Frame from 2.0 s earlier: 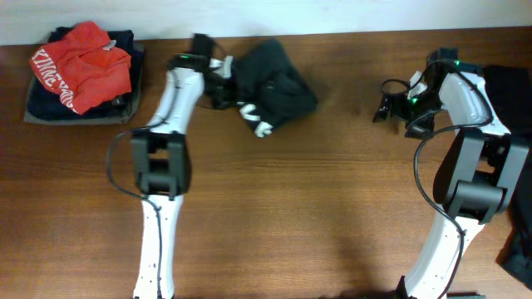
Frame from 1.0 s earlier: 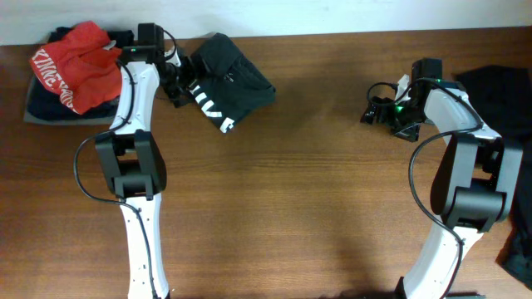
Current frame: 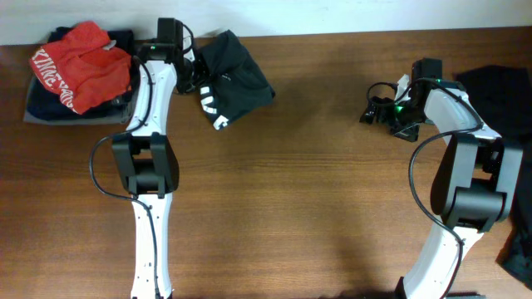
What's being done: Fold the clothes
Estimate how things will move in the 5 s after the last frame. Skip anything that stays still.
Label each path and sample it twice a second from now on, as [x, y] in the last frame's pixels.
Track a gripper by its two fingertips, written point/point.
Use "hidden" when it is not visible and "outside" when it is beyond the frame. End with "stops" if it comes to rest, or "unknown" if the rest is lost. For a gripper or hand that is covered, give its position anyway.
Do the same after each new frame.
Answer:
black Nike T-shirt: [234, 79] [205, 60] [169, 54] [142, 51] [114, 47] [104, 48] [97, 50] [90, 52] [86, 56] [84, 60] [83, 61]
robot's left gripper: [208, 80]/[210, 79] [180, 53]/[184, 53] [143, 47]/[147, 45] [100, 46]/[103, 44] [85, 48]/[87, 44] [84, 44]/[86, 40] [60, 43]/[62, 39] [66, 63]/[68, 59] [63, 70]/[65, 66] [49, 104]/[69, 72] [16, 60]/[31, 42]
robot's right gripper: [360, 119]/[390, 132] [360, 119]/[390, 132] [360, 120]/[389, 133] [358, 120]/[387, 134] [352, 121]/[380, 135] [350, 121]/[379, 135] [349, 123]/[377, 137] [347, 126]/[375, 141] stops

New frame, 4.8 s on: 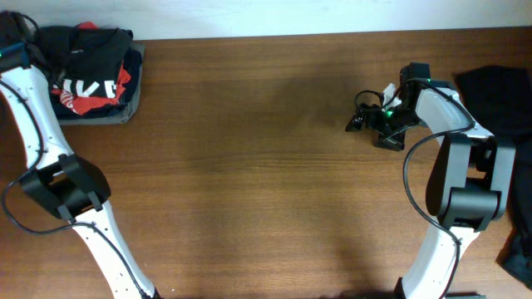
robot's left gripper: [38, 97]/[58, 65] [49, 54]/[49, 54] [89, 50]/[89, 50] [98, 39]/[98, 39] [54, 29]/[54, 29] [45, 59]/[45, 59] [46, 78]/[46, 78] [54, 22]/[54, 22] [99, 62]/[99, 62] [96, 50]/[114, 41] [43, 4]/outside
robot's right gripper: [346, 128]/[374, 143] [346, 128]/[374, 143] [346, 129]/[374, 144] [346, 129]/[374, 144] [346, 129]/[374, 144] [346, 129]/[374, 144] [346, 131]/[373, 146] [346, 131]/[373, 146] [346, 131]/[373, 146] [346, 134]/[374, 150] [359, 119]/[391, 136]

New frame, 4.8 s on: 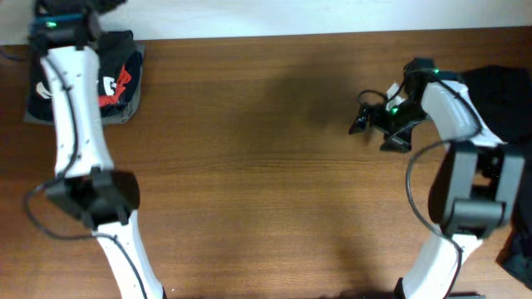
robot's left gripper: [63, 3]/outside [62, 30]/[109, 10] [79, 36]/[131, 19] [58, 67]/[129, 55] [62, 116]/[142, 113] [102, 172]/[160, 159] [117, 190]/[162, 167] [113, 191]/[158, 166] stops
robot's right gripper: [350, 130]/[380, 146] [368, 131]/[405, 145] [384, 158]/[434, 164] [382, 159]/[430, 166] [382, 156]/[430, 162] [382, 152]/[430, 158] [382, 156]/[430, 163] [381, 156]/[430, 162] [362, 156]/[405, 160] [356, 171]/[398, 163] [357, 173]/[401, 153]

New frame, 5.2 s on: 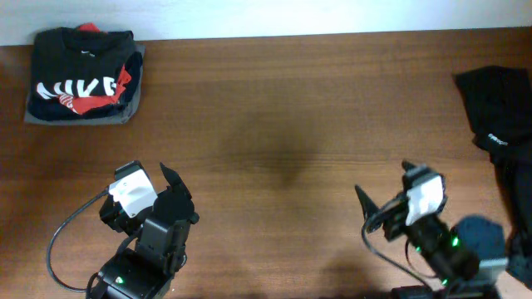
robot's left gripper: [112, 191]/[157, 166] [112, 191]/[157, 166] [112, 191]/[157, 166] [112, 191]/[157, 166] [112, 191]/[157, 166] [112, 191]/[157, 166] [112, 192]/[157, 168] [113, 177]/[162, 165] [113, 177]/[165, 176] [136, 182]/[184, 188] [138, 182]/[185, 189]
robot's right gripper: [356, 186]/[401, 163] [350, 190]/[394, 169] [365, 180]/[411, 169] [369, 183]/[413, 176] stops

